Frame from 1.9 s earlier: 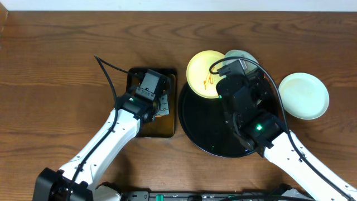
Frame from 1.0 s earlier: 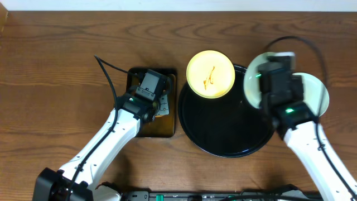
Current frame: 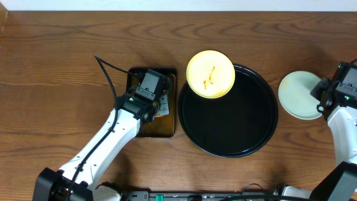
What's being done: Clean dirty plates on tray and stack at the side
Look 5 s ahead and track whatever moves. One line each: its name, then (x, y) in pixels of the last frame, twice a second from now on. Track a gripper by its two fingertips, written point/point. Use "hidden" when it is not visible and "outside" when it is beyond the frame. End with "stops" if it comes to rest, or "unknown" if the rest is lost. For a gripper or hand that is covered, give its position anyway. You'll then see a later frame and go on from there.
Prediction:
yellow plate: (210, 74) (210, 74) (210, 74) (212, 81) (215, 99) (215, 107) stops
orange and green sponge: (160, 105) (160, 105) (160, 105) (160, 103) (163, 97) (197, 100) (224, 112) (215, 107) (212, 108) (214, 111) (216, 113)
robot's left gripper: (156, 103)/(157, 103) (156, 103)/(157, 103) (156, 103)/(157, 103) (156, 103)/(157, 103) (160, 97)/(161, 97) (197, 100)/(198, 100) (221, 111)/(222, 111) (218, 110)/(219, 111) (199, 106)/(200, 106) (209, 108)/(210, 108) (216, 115)/(217, 116)
robot's right gripper: (325, 88)/(335, 94) (254, 73)/(266, 73) (232, 78)/(241, 78) (229, 82)/(229, 82) (238, 98)/(238, 98) (238, 107)/(238, 107) (238, 109)/(238, 109) stops

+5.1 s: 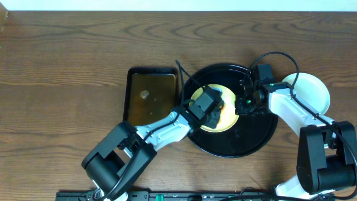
yellow plate: (215, 108) (215, 108) (213, 109) (211, 110) (208, 107) (205, 101) (224, 95) (243, 91) (248, 88) (248, 83) (261, 81)
orange and green sponge: (216, 113) (201, 100) (184, 100) (167, 100) (161, 101) (161, 102) (160, 102) (158, 102) hidden hidden hidden
robot's left gripper: (213, 112)/(214, 112) (194, 100)/(195, 100) (176, 92)/(178, 92) (159, 97)/(160, 97) (159, 99)/(160, 99) (158, 100)/(159, 100) (156, 100)/(157, 100) (156, 100)/(157, 100) (152, 98)/(153, 98) stops
robot's right gripper: (238, 110)/(238, 110) (238, 110)/(238, 110) (237, 111)/(240, 111) (235, 109)/(235, 109) (228, 109)/(228, 109) (226, 98)/(226, 98) (248, 90)/(248, 90) (274, 83)/(274, 83) (266, 79)/(266, 79) (264, 73)/(264, 73) (281, 78)/(281, 78)

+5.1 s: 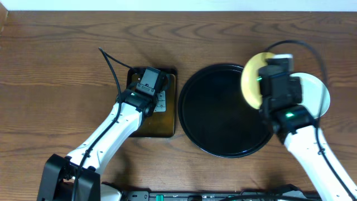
yellow plate: (264, 81) (307, 87) (302, 95) stops
robot's left gripper: (152, 99)/(153, 99) (152, 99)/(153, 99) (151, 99)/(152, 99) (151, 95)/(152, 96) (143, 95)/(159, 97) (136, 109)/(157, 111) (117, 122)/(140, 120) (96, 128)/(120, 121) stops
robot's right gripper: (291, 78)/(291, 78) (336, 94)/(336, 94) (316, 89)/(328, 97) (276, 98)/(289, 104) (260, 97)/(274, 100) (244, 102)/(270, 102) (259, 107)/(290, 108) (264, 115)/(296, 115) (264, 117)/(296, 117) (266, 117)/(298, 117) (270, 115)/(303, 114)

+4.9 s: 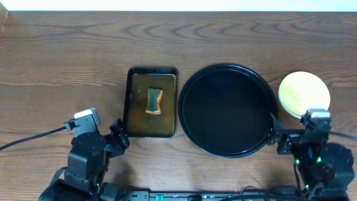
robot's left gripper: (95, 128)/(119, 121) (95, 128)/(119, 121) (95, 128)/(119, 121) (95, 128)/(119, 121) (95, 128)/(119, 121) (89, 131)/(113, 123) (89, 121)/(111, 115) (95, 113)/(118, 110) (100, 115)/(122, 113) stops
robot's right gripper: (270, 114)/(304, 114) (268, 111)/(301, 109) (260, 115)/(290, 114) stops

